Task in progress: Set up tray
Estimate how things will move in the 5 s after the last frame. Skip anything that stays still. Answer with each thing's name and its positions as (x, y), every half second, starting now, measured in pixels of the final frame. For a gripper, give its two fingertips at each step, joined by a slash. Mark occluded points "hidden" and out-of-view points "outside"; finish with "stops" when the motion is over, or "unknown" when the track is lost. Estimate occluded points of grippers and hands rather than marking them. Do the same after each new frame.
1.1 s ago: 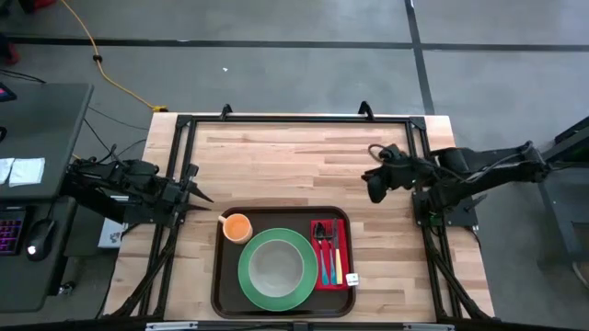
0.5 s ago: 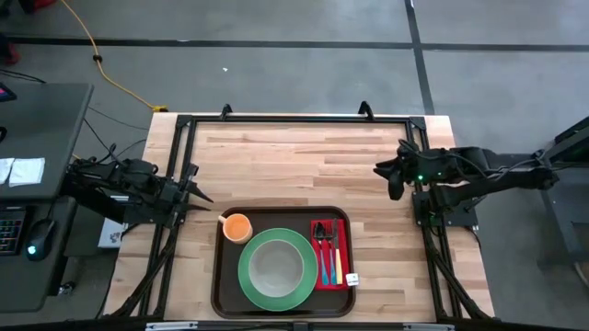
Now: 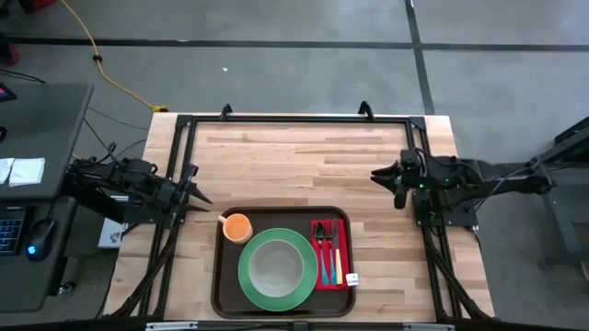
robot's left gripper: (212, 203)/(209, 212) (210, 203)/(207, 211) (218, 209)/(215, 218) (219, 208)/(216, 216) (217, 205)/(215, 214) (220, 207)/(218, 216) (225, 205)/(223, 214) (225, 206)/(223, 214) (229, 203)/(227, 212) stops

